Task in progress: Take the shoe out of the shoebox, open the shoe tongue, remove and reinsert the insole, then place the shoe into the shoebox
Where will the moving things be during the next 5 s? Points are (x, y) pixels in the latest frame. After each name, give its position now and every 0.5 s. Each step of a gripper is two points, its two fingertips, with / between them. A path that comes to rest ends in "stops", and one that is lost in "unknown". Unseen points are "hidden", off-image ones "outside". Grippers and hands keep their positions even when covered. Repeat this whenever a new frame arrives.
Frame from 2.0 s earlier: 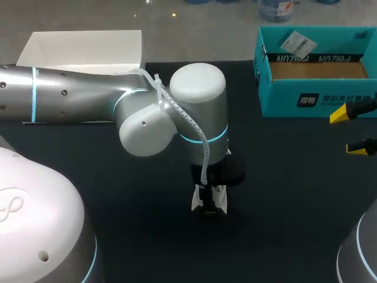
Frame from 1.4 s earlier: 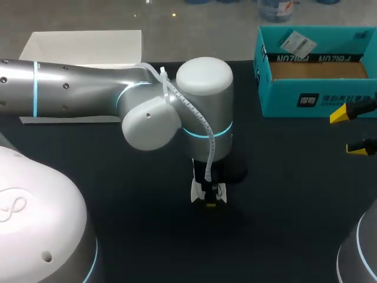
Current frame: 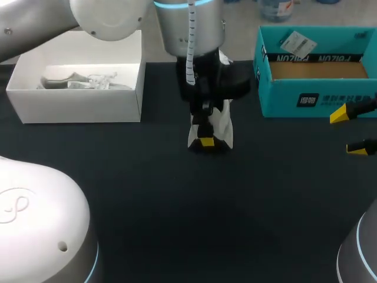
white sneaker with black logo: (210, 96) (209, 97) (176, 76) (144, 55) (115, 36) (90, 26) (71, 18) (69, 16) (51, 13) (45, 11) (52, 11)
robot's left gripper: (209, 140)/(208, 144) (205, 142)/(204, 146) (172, 114)/(171, 118) (132, 89)/(130, 92) (99, 62)/(97, 65) (74, 51)/(72, 54) (55, 41)/(53, 43) (55, 39)/(53, 41) (42, 38)/(40, 40) (29, 32)/(28, 34) (27, 31)/(24, 33)

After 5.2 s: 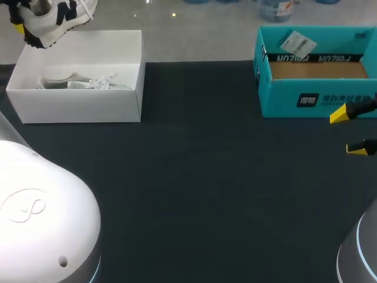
white sneaker with black logo: (57, 11) (64, 13) (64, 15) (67, 21) (72, 28) (76, 38) (86, 53) (88, 61) (89, 67) (90, 70) (90, 70)
robot's left gripper: (27, 32)/(23, 33) (24, 26)/(19, 26) (20, 21)/(15, 21) (22, 21)/(17, 20) (28, 25)/(24, 24) (31, 32)/(27, 31) (44, 52)/(40, 51) (49, 67)/(45, 66) (55, 71)/(45, 69) (54, 56)/(28, 54) (49, 44)/(22, 42)

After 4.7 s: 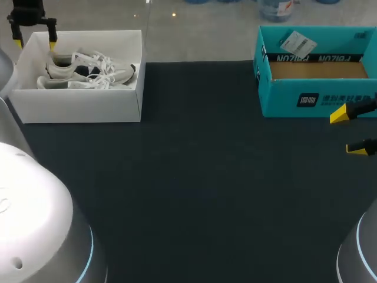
robot's left gripper: (51, 49)/(24, 47) (49, 44)/(21, 43) (42, 55)/(15, 54) (41, 65)/(15, 65) (42, 69)/(14, 69) (44, 72)/(16, 72) (47, 75)/(21, 73) (47, 78)/(30, 77) (45, 86)/(34, 85) (48, 91)/(37, 91) (46, 96)/(40, 95)

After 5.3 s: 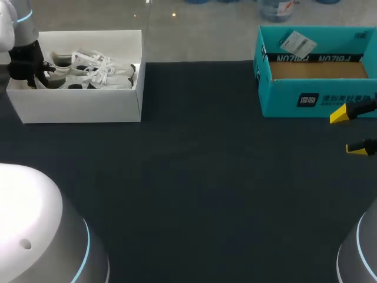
white sneaker with black logo: (84, 88) (75, 68) (65, 48) (66, 45) (74, 52) (85, 60) (102, 73) (129, 92) (156, 110) (176, 123) (184, 126)
robot's left gripper: (44, 93)/(40, 93) (34, 74)/(30, 74) (21, 53)/(16, 53) (21, 49)/(16, 49) (22, 50)/(17, 50) (29, 61)/(23, 61) (46, 80)/(41, 80) (71, 102)/(65, 101) (97, 117)/(91, 116) (115, 126)/(109, 125) (123, 129)/(117, 128)

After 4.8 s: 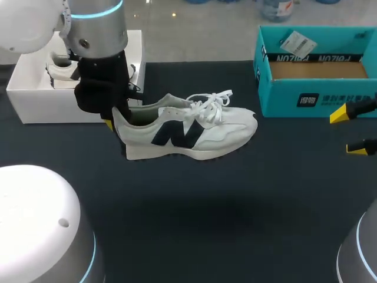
white sneaker with black logo: (184, 127) (186, 128) (191, 140) (196, 162) (201, 177) (203, 183) stops
robot's left gripper: (122, 129)/(116, 128) (122, 129)/(117, 128) (133, 142)/(127, 141) (143, 162)/(138, 160) (150, 176)/(145, 175) (161, 179)/(145, 176) (164, 156)/(132, 161) (153, 141)/(123, 156) (146, 132)/(119, 151) (120, 127)/(101, 151) (109, 135)/(98, 162)

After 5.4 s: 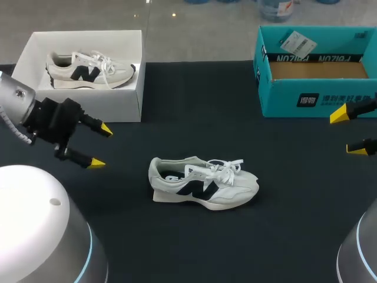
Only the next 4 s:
robot's left gripper: (109, 137)/(102, 164) (123, 154)/(120, 179) (142, 166)/(141, 192) (155, 168)/(155, 192) (161, 169)/(160, 193) (163, 173)/(162, 197) stops
robot's right gripper: (331, 122)/(346, 148) (331, 122)/(345, 148) (331, 122)/(345, 148) (331, 122)/(345, 148) (331, 122)/(345, 148) (331, 122)/(345, 148) (331, 122)/(345, 148) (331, 122)/(345, 148) (310, 121)/(330, 143)

